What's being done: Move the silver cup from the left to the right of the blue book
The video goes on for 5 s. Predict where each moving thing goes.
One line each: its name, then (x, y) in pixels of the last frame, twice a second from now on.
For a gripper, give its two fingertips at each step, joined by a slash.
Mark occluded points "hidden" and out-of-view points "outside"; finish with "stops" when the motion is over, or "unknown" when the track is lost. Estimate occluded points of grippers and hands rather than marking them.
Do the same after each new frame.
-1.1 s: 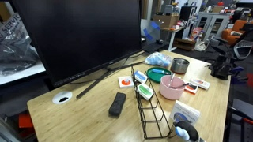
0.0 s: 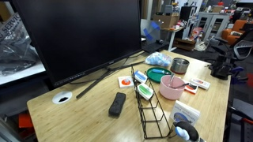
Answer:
gripper: outside outside outside outside outside (230, 140)/outside outside (218, 139)/outside (207, 134)/outside (201, 140)/outside outside

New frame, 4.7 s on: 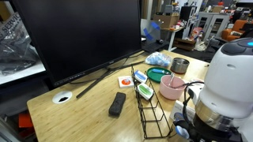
silver cup with black handle: (184, 138) (182, 137) (180, 132) (182, 113) (188, 87) (197, 80) (200, 86) (200, 94) (200, 102) (201, 107) (202, 109)
gripper: outside outside outside (204, 134)/(203, 137) (200, 96)/(197, 98) (208, 92)/(205, 93) (212, 102)/(208, 102) (211, 106)/(207, 106) (211, 117)/(207, 117) (209, 121)/(205, 121) (212, 122)/(203, 121)

